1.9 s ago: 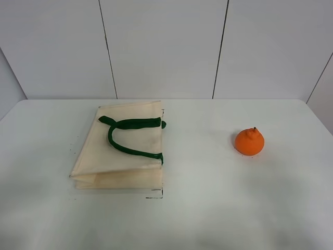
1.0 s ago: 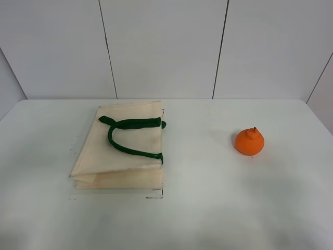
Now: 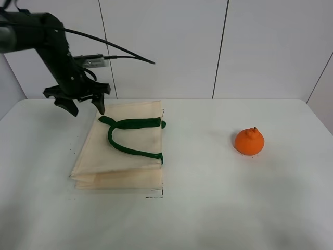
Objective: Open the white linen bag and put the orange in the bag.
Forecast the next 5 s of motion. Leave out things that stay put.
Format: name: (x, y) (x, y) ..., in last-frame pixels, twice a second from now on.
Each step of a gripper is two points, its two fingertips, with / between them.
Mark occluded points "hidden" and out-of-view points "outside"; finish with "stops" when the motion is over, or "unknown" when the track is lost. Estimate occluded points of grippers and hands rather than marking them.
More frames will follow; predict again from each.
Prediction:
white linen bag with green handles: (124, 147) (124, 147) (124, 147) (123, 146) (121, 140) (125, 134) (129, 133) stops
orange: (249, 142) (249, 142) (249, 142) (249, 142) (249, 142) (249, 142) (249, 142) (249, 142) (248, 125) (213, 86) (156, 89)
left gripper: (76, 116)/(102, 115) (94, 136)/(119, 134) (101, 144)/(123, 143) (109, 137)/(112, 136) (103, 77)/(107, 76) (98, 40)/(103, 39) (97, 37)/(102, 36) stops
right gripper: outside outside outside outside outside (290, 135)/(292, 138) (263, 129)/(284, 128) (241, 136)/(271, 134) (242, 127)/(260, 123) (211, 87)/(223, 82) (154, 92)/(168, 86)

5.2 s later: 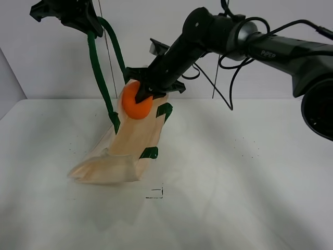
white linen bag with green handles: (127, 134) (125, 134) (125, 134) (127, 136) (127, 136) (127, 136) (127, 136) (127, 136) (127, 136) (128, 142) (129, 148)
orange: (137, 100) (138, 110) (135, 121) (129, 139) (128, 141) (128, 141) (128, 141) (128, 141) (128, 141) hidden hidden
left gripper: (97, 37)/(102, 36) (97, 37)/(102, 36) (98, 37)/(102, 36) (98, 37)/(102, 36) (98, 37)/(102, 36) (98, 37)/(102, 36) (98, 37)/(102, 36) (98, 37)/(102, 36) (98, 37)/(102, 36) (106, 64)/(117, 63) (115, 94)/(133, 91)
right gripper: (136, 103)/(150, 97) (136, 112)/(150, 106) (126, 121)/(148, 122) (156, 112)/(185, 106) (211, 99)/(242, 96) (239, 95)/(270, 96) (274, 138)/(292, 143) (309, 182)/(315, 192) outside outside outside

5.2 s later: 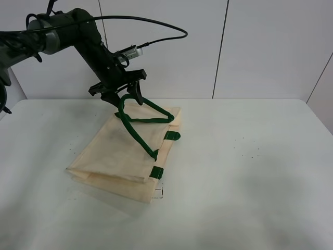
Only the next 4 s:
left gripper: (120, 108)/(141, 105) (93, 106)/(114, 108) (68, 107)/(90, 106) (38, 114)/(61, 113) (1, 141)/(28, 143) outside outside outside outside

